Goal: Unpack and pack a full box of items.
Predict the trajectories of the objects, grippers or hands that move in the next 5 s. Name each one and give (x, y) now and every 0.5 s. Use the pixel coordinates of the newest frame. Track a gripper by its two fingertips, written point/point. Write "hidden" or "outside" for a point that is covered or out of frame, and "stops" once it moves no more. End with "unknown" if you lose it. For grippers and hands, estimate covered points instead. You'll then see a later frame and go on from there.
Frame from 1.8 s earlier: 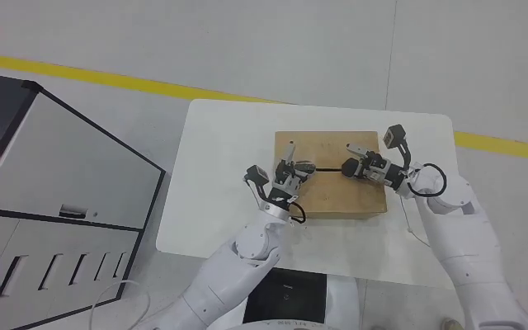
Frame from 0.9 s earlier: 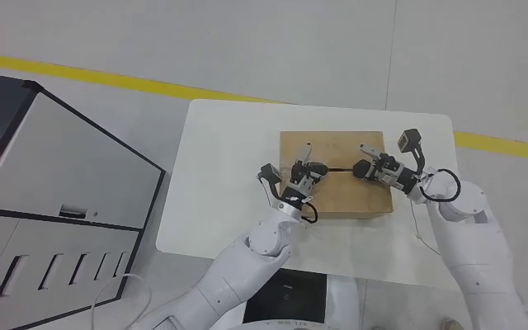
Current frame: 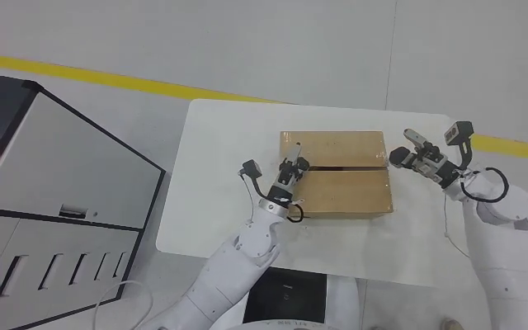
robot's left gripper: (302, 159)/(297, 143) (302, 155)/(300, 140) (299, 155)/(306, 144) (300, 157)/(304, 137) (314, 156)/(317, 135) (328, 155)/(333, 135) (342, 160)/(350, 141) (329, 149)/(331, 128) (295, 132)/(271, 106) (291, 132)/(266, 106) (291, 132)/(266, 106)
robot's right gripper: (408, 129)/(391, 153) (414, 134)/(397, 160) (410, 134)/(393, 158) (411, 136)/(393, 160) (411, 137)/(393, 161) (415, 137)/(397, 162) (414, 138)/(395, 163) (415, 124)/(401, 147) (368, 142)/(402, 138) (372, 139)/(401, 139) (374, 151)/(409, 131)

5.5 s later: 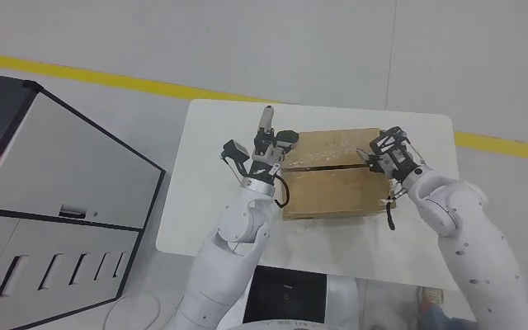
clear packing tape strip: (333, 156) (333, 156) (333, 156) (333, 156) (333, 156) (333, 154) (332, 150) (330, 146) (328, 143) (334, 148) (339, 153)
robot's right gripper: (353, 153)/(381, 134) (351, 153)/(376, 135) (351, 148)/(371, 134) (353, 146)/(371, 134) (358, 141)/(370, 134) (362, 137)/(363, 137) (369, 130)/(370, 129) (363, 126)/(363, 126) (361, 116)/(361, 116) (382, 120)/(383, 120) (393, 137)/(393, 137)

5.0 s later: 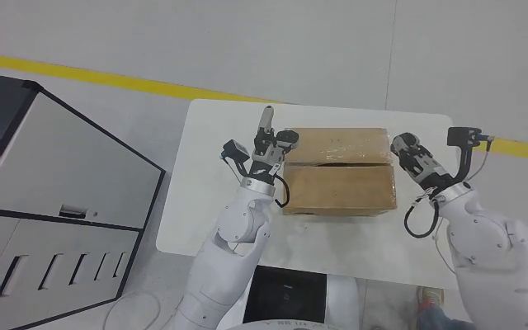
clear packing tape strip: (339, 153) (341, 158) (341, 161) stops
robot's left gripper: (291, 132)/(266, 106) (291, 132)/(266, 106) (302, 145)/(275, 115) (309, 151)/(287, 123) (310, 158)/(311, 140) (310, 153)/(312, 137) (314, 150)/(326, 137) (315, 153)/(330, 140) (318, 155)/(335, 142) (323, 153)/(338, 139) (286, 130)/(301, 117)
robot's right gripper: (393, 137)/(393, 137) (399, 147)/(399, 147) (390, 152)/(391, 153) (389, 153)/(390, 153) (399, 147)/(400, 147) (401, 153)/(401, 153) (398, 154)/(399, 154) (402, 156)/(403, 156) (405, 158)/(413, 162) (433, 151)/(442, 156) (378, 154)/(379, 154)

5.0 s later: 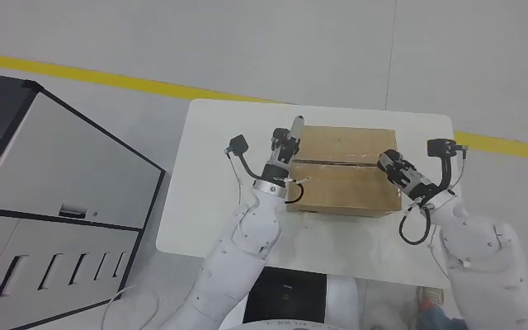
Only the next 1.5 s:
robot's left gripper: (286, 130)/(301, 117) (258, 129)/(268, 113) (266, 127)/(276, 111) (229, 113)/(247, 101)
robot's right gripper: (378, 154)/(379, 154) (345, 159)/(345, 159) (391, 155)/(391, 155) (455, 145)/(455, 145)

